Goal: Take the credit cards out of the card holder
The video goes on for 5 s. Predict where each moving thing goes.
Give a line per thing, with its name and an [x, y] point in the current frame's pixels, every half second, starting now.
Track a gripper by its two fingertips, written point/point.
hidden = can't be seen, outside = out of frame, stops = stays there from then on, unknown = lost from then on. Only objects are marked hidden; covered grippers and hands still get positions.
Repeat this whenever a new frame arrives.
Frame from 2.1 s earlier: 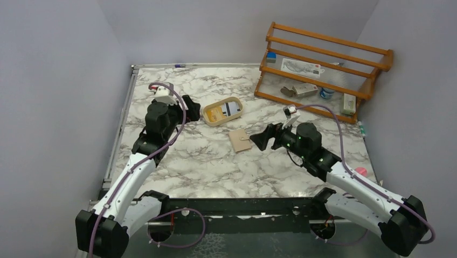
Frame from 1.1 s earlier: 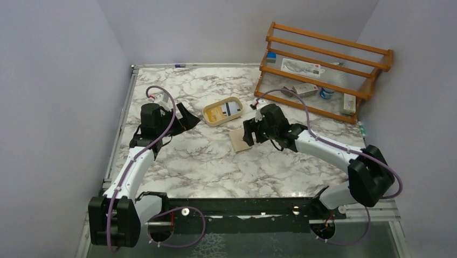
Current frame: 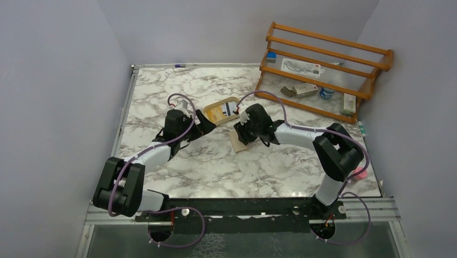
beige card holder with blue sleeves: [240, 140] [239, 140] [240, 144] [239, 150] [238, 146] [237, 144] [235, 143] [233, 144] [232, 146] [230, 146] [229, 142]
robot's left gripper: [201, 132]/[215, 125] [207, 131]/[221, 126] [217, 141]/[232, 137] [230, 138]/[238, 137] [225, 145]/[234, 144] [230, 147]/[235, 145] [232, 146]/[236, 145] [236, 147]/[237, 147] [234, 148]/[235, 148] [233, 148]/[233, 148] [232, 143]/[233, 143]
robot's right gripper: [240, 139]/[246, 134] [240, 136]/[240, 136] [242, 140]/[242, 139] [238, 144]/[238, 144] [240, 139]/[240, 139] [239, 139]/[239, 139] [237, 137]/[237, 137] [236, 137]/[236, 137] [245, 133]/[245, 133] [243, 136]/[252, 129] [237, 143]/[248, 135]

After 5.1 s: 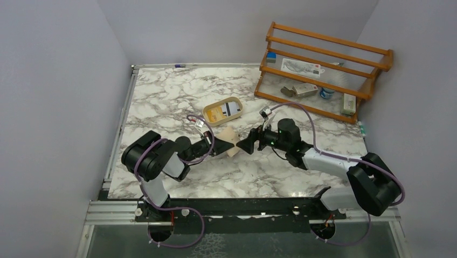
beige card holder with blue sleeves: [229, 142] [231, 142] [231, 142] [232, 143] [239, 144] [246, 148] [249, 147] [251, 140] [253, 137] [253, 135] [249, 134]
robot's left gripper: [233, 143]/[233, 143] [236, 145]/[236, 145] [235, 145]/[236, 145] [236, 145]/[236, 145] [236, 147]/[239, 146] [237, 153]/[243, 150] [241, 152]/[248, 151] [241, 150]/[250, 150] [239, 151]/[250, 150] [238, 150]/[250, 150] [230, 140]/[243, 138]
robot's right gripper: [237, 143]/[248, 135] [235, 140]/[243, 133] [237, 135]/[241, 132] [240, 131]/[241, 131] [246, 130]/[246, 130] [249, 135]/[250, 135] [250, 135]/[251, 135] [253, 120]/[253, 120] [262, 125]/[262, 125] [271, 129]/[278, 131] [263, 132]/[277, 135]

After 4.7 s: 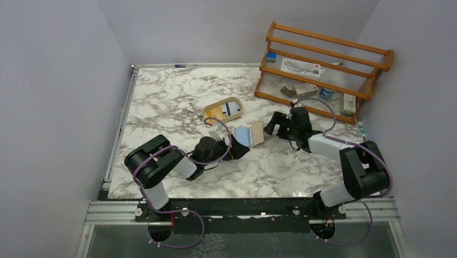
beige card holder with blue sleeves: [250, 135] [248, 134] [248, 134] [247, 133] [244, 135] [243, 138] stops
robot's left gripper: [236, 148]/[249, 148] [226, 138]/[238, 135] [225, 138]/[238, 135] [225, 138]/[238, 136] [222, 138]/[235, 136] [221, 136]/[233, 135] [226, 136]/[234, 134] [224, 137]/[234, 135] [229, 135]/[240, 133] [230, 140]/[240, 138] [225, 145]/[230, 144]
robot's right gripper: [266, 128]/[281, 133] [262, 133]/[274, 136] [256, 134]/[265, 138] [256, 132]/[259, 133] [255, 136]/[255, 136] [256, 137]/[256, 137] stops

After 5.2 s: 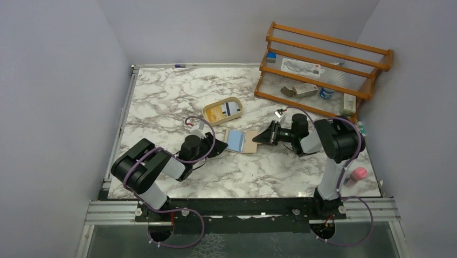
beige card holder with blue sleeves: [241, 141] [241, 141] [241, 141] [237, 140] [241, 145] [241, 145] [240, 146] [240, 151] [239, 160] stops
robot's right gripper: [254, 139]/[254, 139] [253, 140]/[253, 140] [253, 140]/[253, 140] [254, 120]/[261, 120] [233, 133]/[238, 133] [221, 135]/[226, 134] [222, 137]/[225, 137] [226, 140]/[231, 139] [235, 143]/[243, 140] [238, 147]/[248, 143] [238, 158]/[247, 154]

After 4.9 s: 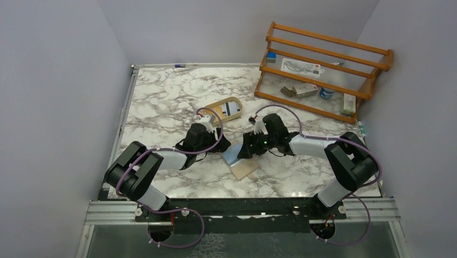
beige card holder with blue sleeves: [240, 161] [239, 162] [235, 162] [233, 164] [234, 160] [234, 160] [233, 160] [234, 160] hidden [241, 150] [242, 150]
robot's left gripper: [220, 143]/[230, 143] [218, 146]/[229, 147] [218, 146]/[229, 147] [218, 146]/[229, 147] [218, 146]/[229, 147] [217, 145]/[228, 146] [202, 139]/[214, 137] [194, 139]/[207, 136] [196, 139]/[209, 136] [214, 142]/[226, 142] [223, 143]/[233, 143]
robot's right gripper: [238, 157]/[248, 153] [242, 163]/[252, 159] [242, 170]/[247, 169] [246, 175]/[246, 175] [255, 145]/[255, 145] [237, 157]/[245, 154] [214, 177]/[222, 173] [208, 181]/[217, 175] [220, 177]/[231, 171] [238, 169]/[250, 166] [246, 161]/[257, 161]

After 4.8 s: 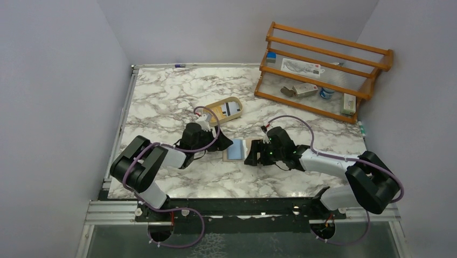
beige card holder with blue sleeves: [241, 150] [242, 150] [249, 150] [253, 148] [255, 146] [257, 146] [257, 146] [256, 146] [256, 146] [255, 144] [255, 141]
robot's left gripper: [222, 142]/[232, 142] [223, 145]/[233, 144] [230, 149]/[237, 147] [237, 153]/[242, 151] [239, 153]/[244, 150] [237, 151]/[242, 148] stops
robot's right gripper: [246, 162]/[258, 162] [247, 159]/[258, 160] [247, 157]/[258, 160] [246, 157]/[255, 159] [246, 158]/[255, 161] [255, 148]/[266, 152] [270, 141]/[283, 146] [264, 142]/[271, 147] [265, 153]/[267, 154] [263, 147]/[266, 150] [262, 145]/[262, 145]

